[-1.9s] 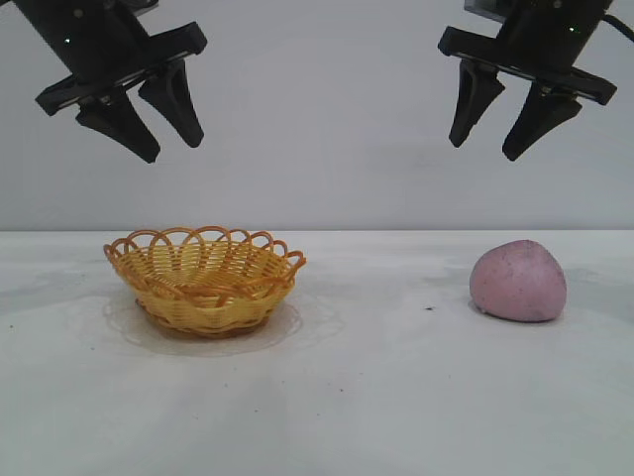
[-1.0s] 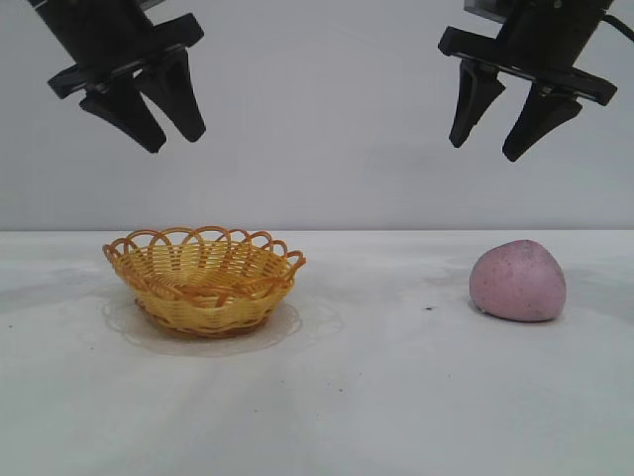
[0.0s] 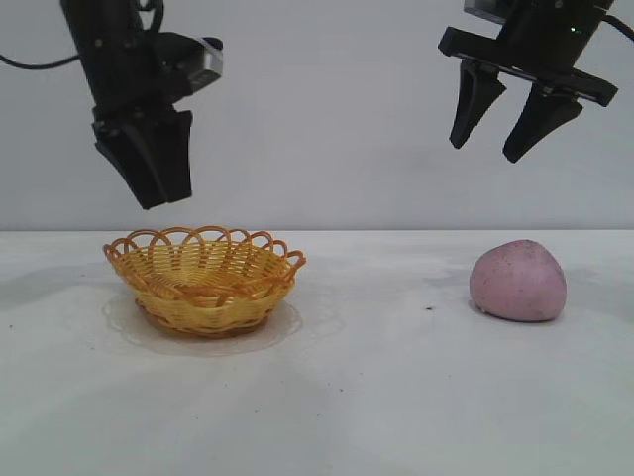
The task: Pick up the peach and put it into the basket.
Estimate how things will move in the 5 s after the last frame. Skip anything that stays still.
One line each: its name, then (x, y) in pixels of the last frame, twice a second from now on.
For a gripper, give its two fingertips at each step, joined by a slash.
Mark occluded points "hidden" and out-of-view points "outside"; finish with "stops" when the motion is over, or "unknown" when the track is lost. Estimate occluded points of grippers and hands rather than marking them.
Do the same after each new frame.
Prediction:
yellow woven basket: (204, 282) (204, 282) (225, 259) (287, 202) (317, 212) (332, 252) (333, 274) stops
left gripper: (153, 206)/(178, 199) (149, 250)/(175, 258) (171, 244)/(183, 245) (199, 200)/(213, 194) (212, 220)/(227, 211) (231, 268)/(243, 259) (224, 289)/(257, 265) (172, 247)/(218, 229) (111, 189)/(163, 182) (26, 168)/(80, 167) outside

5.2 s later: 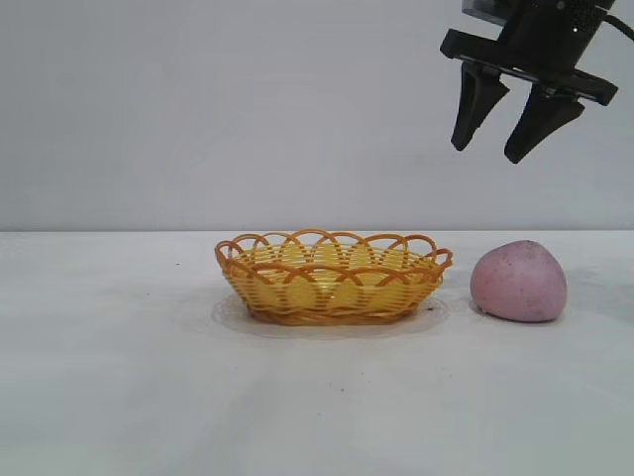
pink peach: (518, 282) (518, 282) (518, 282) (518, 282) (518, 282) (518, 282) (518, 282) (518, 282) (518, 283) (515, 265) (465, 181)
right gripper: (459, 149)/(513, 162) (459, 149)/(513, 162) (459, 149)/(513, 162) (461, 146)/(514, 159) (487, 127)/(536, 135) (526, 126)/(577, 131) (535, 147)/(591, 153) (518, 179)/(573, 184) (511, 244)/(548, 243) (513, 251)/(534, 247) (459, 162)/(475, 157)

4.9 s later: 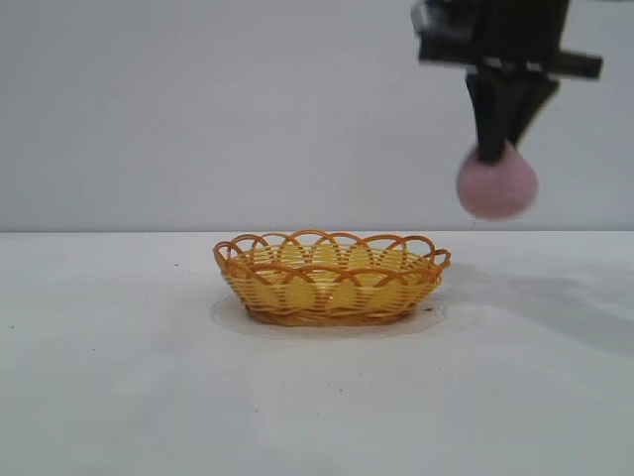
pink peach: (497, 180) (364, 181) (333, 250) (336, 267) stops
right gripper: (489, 163)/(505, 158) (361, 160)/(379, 154) (330, 225)/(351, 223) (367, 198)/(405, 200) (456, 152)/(500, 153) (579, 133)/(627, 133) outside outside outside outside outside

